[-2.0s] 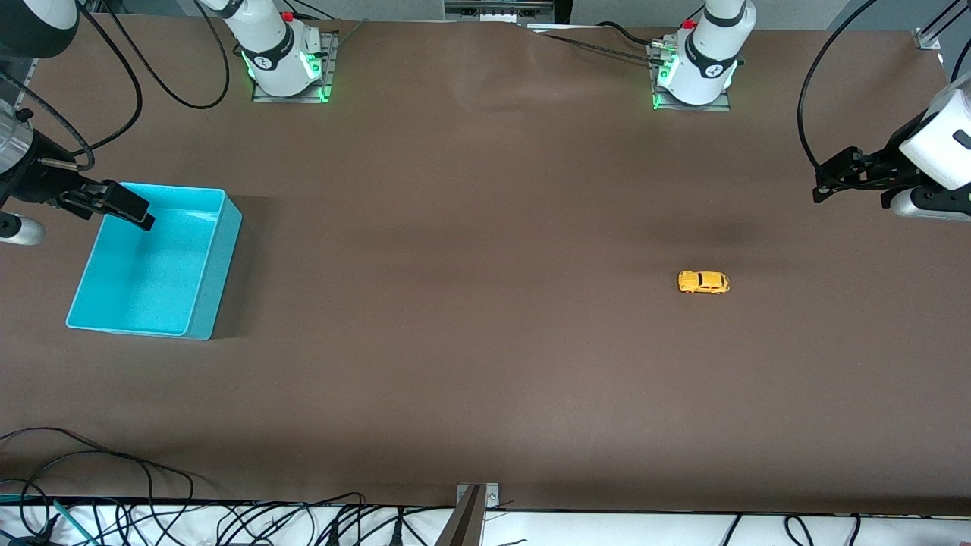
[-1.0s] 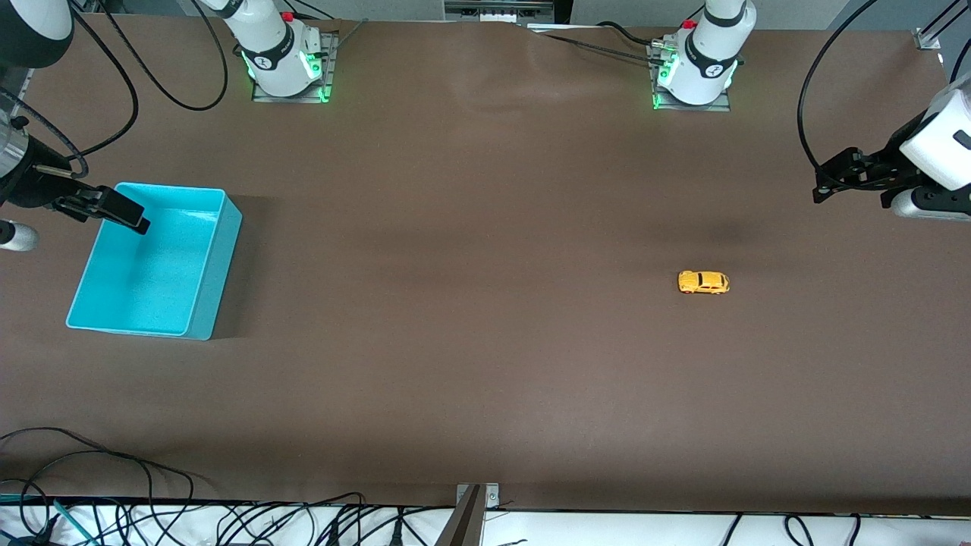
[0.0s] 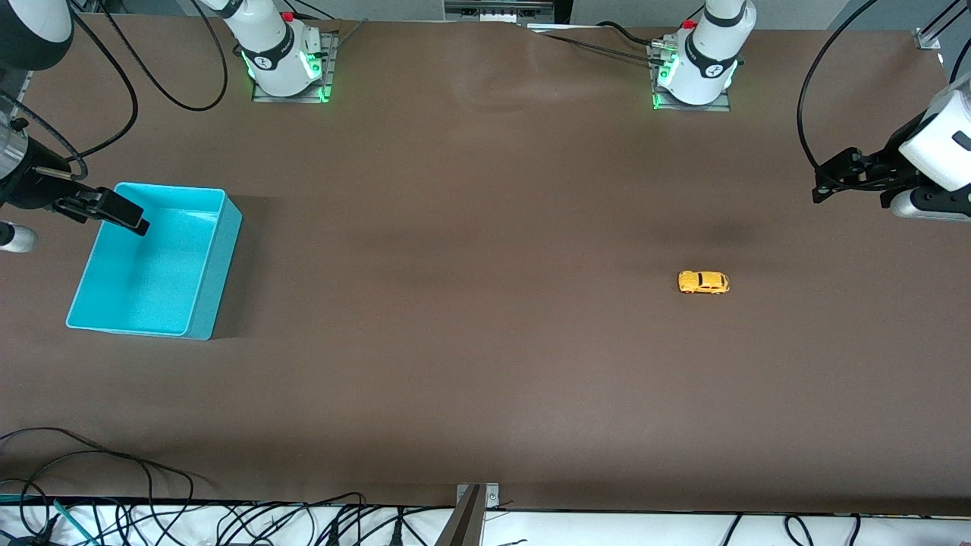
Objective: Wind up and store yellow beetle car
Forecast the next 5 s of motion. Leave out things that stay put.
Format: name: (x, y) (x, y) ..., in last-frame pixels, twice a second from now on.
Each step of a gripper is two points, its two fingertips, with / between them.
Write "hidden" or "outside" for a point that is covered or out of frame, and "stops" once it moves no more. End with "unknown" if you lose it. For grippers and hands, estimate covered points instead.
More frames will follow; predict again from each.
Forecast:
robot's left gripper: (815, 196)/(877, 201) (816, 196)/(877, 201) (817, 195)/(879, 199) (819, 197)/(882, 201) (823, 196)/(886, 199) (770, 217)/(826, 226) (738, 254)/(781, 281) (728, 284)/(747, 324) (710, 280)/(719, 319) (703, 267)/(709, 305) (701, 263)/(706, 299)

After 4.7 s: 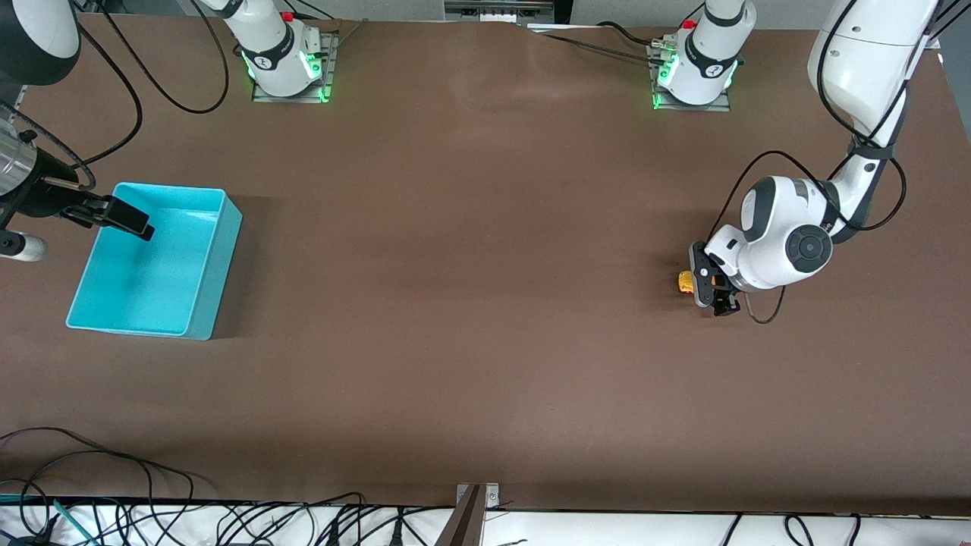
yellow beetle toy car: (704, 282) (704, 281) (704, 281) (707, 281) (735, 284) (764, 287) (771, 287) (776, 288) stops
robot's left gripper: (703, 264)/(708, 303) (701, 265)/(704, 296) (701, 272)/(702, 290) (702, 272)/(702, 290) (747, 277)/(747, 295) (761, 279)/(761, 297) (772, 280)/(773, 298) (775, 281)/(776, 299) stops

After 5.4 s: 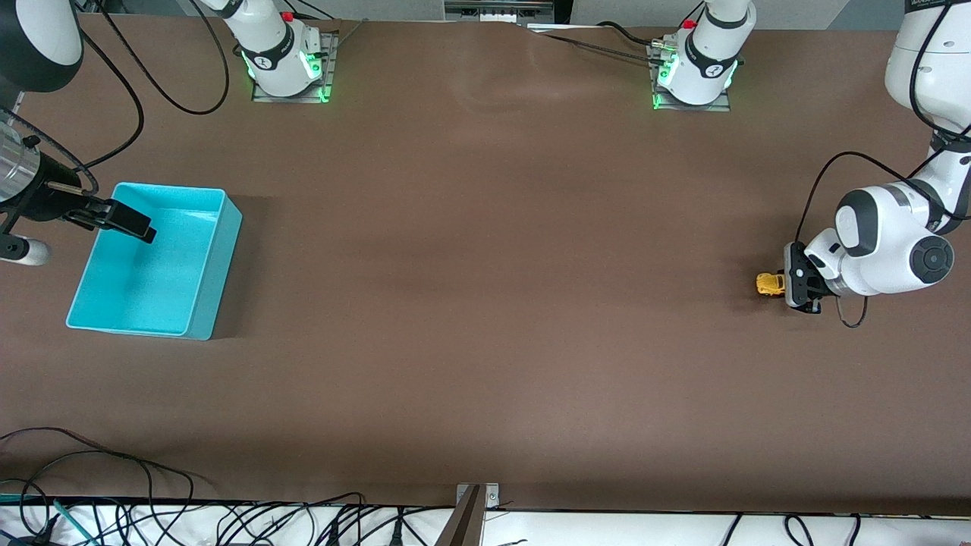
yellow beetle toy car: (781, 284) (710, 281) (529, 283) (324, 292) (250, 300) stops
robot's left gripper: (781, 274)/(782, 296) (788, 263)/(788, 301) (794, 260)/(796, 300) (795, 249)/(797, 292) (782, 234)/(791, 280) (750, 211)/(777, 256) (726, 192)/(771, 227) (763, 198)/(819, 220) (751, 182)/(810, 196) stops
robot's right gripper: (97, 225)/(150, 237) (97, 225)/(150, 237) (97, 225)/(149, 237) (114, 232)/(167, 240) (163, 249)/(214, 242) (201, 293)/(239, 261) (226, 304)/(244, 265) (236, 317)/(245, 278) (248, 321)/(255, 283) (252, 318)/(257, 290) (252, 316)/(256, 298)

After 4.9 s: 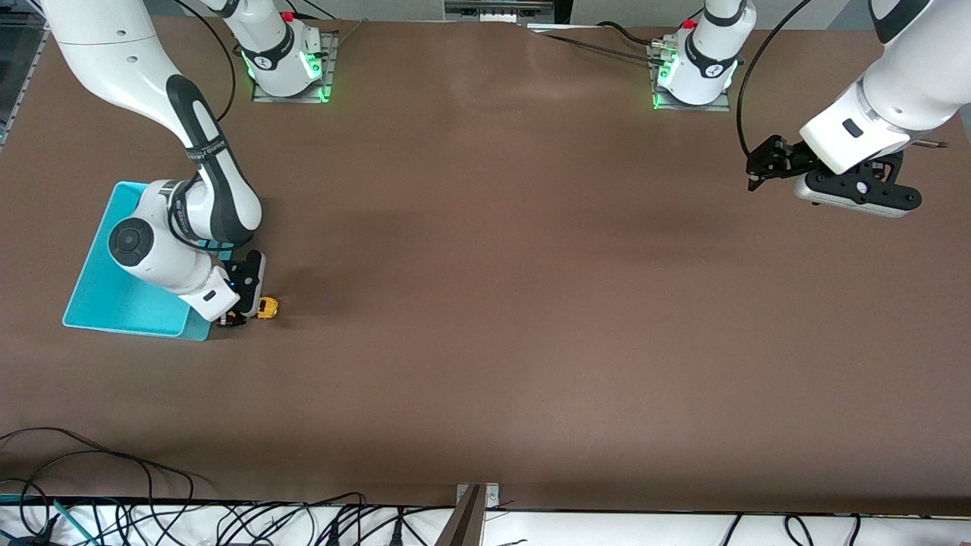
yellow beetle toy car: (253, 306) (244, 301) (175, 275) (164, 266) stops
robot's right gripper: (252, 314)/(256, 297) (241, 309)/(246, 290) (157, 279)/(167, 261) (162, 276)/(171, 260) (160, 270)/(170, 255) (157, 274)/(170, 254) (123, 283)/(146, 252) (68, 278)/(116, 254) (89, 273)/(143, 267) (89, 257)/(145, 256) (92, 254)/(149, 255)

